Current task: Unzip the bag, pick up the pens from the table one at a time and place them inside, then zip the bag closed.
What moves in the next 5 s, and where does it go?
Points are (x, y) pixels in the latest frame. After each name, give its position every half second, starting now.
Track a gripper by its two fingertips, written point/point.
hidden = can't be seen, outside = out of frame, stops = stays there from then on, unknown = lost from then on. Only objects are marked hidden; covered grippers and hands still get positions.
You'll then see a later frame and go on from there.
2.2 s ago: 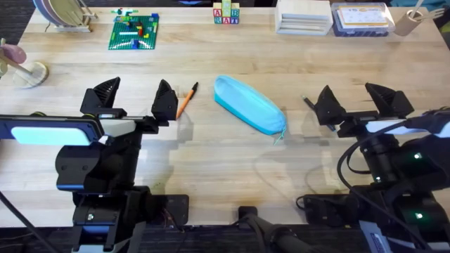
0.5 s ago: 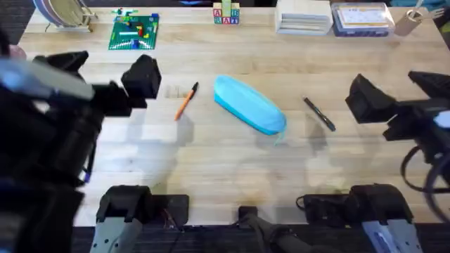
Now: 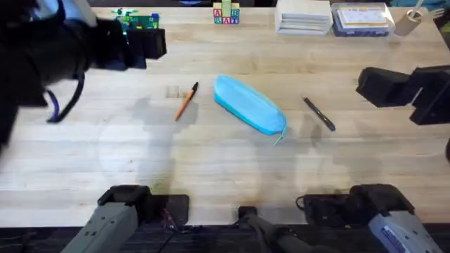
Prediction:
robot's left gripper: (104, 34)/(152, 37) (118, 32)/(161, 34) (120, 35)/(163, 37) (121, 38)/(164, 40) (145, 27)/(180, 49) (173, 30)/(194, 58) (186, 31)/(193, 61) (191, 23)/(195, 56) (199, 26)/(197, 64) (218, 42)/(208, 79) (227, 49)/(216, 83)
robot's right gripper: (367, 68)/(420, 66) (359, 81)/(408, 82) (341, 90)/(383, 91) stops

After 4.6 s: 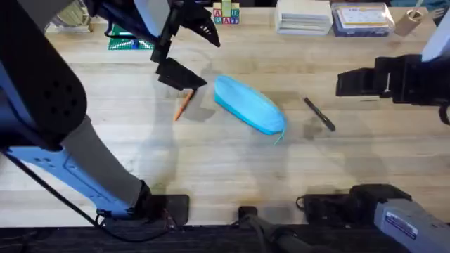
robot's left gripper: (219, 44)/(209, 80) (229, 51)/(217, 84) (230, 60)/(220, 89) (230, 59)/(220, 88) (231, 61)/(220, 90) (232, 68)/(220, 95) (231, 71)/(220, 96) (226, 83)/(226, 83) stops
robot's right gripper: (341, 89)/(382, 91) (341, 89)/(382, 91) (341, 91)/(382, 93) (341, 92)/(382, 94) (341, 92)/(382, 94) (341, 92)/(382, 94) (341, 92)/(382, 94) (341, 92)/(382, 94) (340, 99)/(381, 102) (329, 100)/(366, 101) (314, 117)/(345, 118)

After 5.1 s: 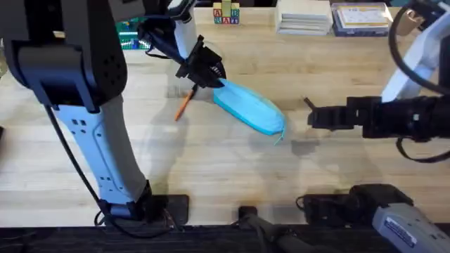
robot's right gripper: (311, 119)/(341, 120) (296, 127)/(322, 128) (291, 125)/(316, 126) (277, 124)/(299, 123) (272, 127)/(293, 126) (272, 128)/(292, 128) (274, 129)/(287, 129) (277, 129)/(284, 129) (279, 129)/(283, 129) stops

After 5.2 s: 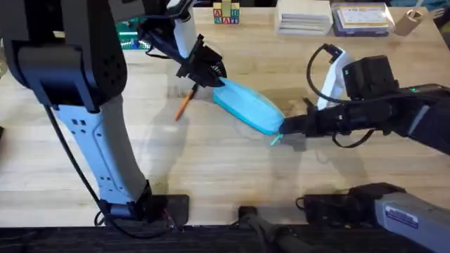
robot's right gripper: (281, 130)/(281, 130) (286, 128)/(286, 128) (289, 115)/(289, 115) (290, 104)/(290, 104) (284, 88)/(284, 88) (280, 83)/(280, 83) (280, 85)/(280, 85) (279, 96)/(302, 91) (295, 123)/(321, 109) (293, 126)/(319, 112) (287, 128)/(311, 117)

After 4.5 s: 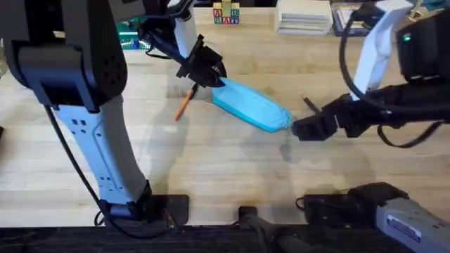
robot's right gripper: (293, 126)/(319, 112) (287, 128)/(311, 117) (285, 121)/(308, 107) (281, 120)/(303, 106) (279, 123)/(299, 112) (283, 120)/(295, 113) (284, 119)/(292, 114) (285, 118)/(289, 115) (287, 117)/(287, 117) (288, 118)/(288, 118) (290, 107)/(290, 107)

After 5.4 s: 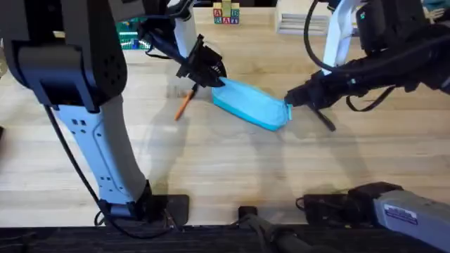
robot's left gripper: (227, 81)/(227, 81) (227, 81)/(227, 81) (227, 81)/(227, 81) (227, 81)/(227, 81) (227, 81)/(227, 81) (227, 81)/(227, 81) (227, 82)/(227, 82) (227, 81)/(227, 81) (227, 81)/(227, 81) (229, 77)/(226, 85) (233, 68)/(222, 94)
robot's right gripper: (286, 98)/(286, 98) (274, 89)/(274, 89) (274, 89)/(274, 89) (256, 89)/(256, 89) (241, 79)/(241, 79) (230, 74)/(230, 74) (227, 75)/(227, 75) (222, 79)/(233, 73) (229, 80)/(254, 64) (242, 83)/(269, 63) (244, 84)/(270, 64)

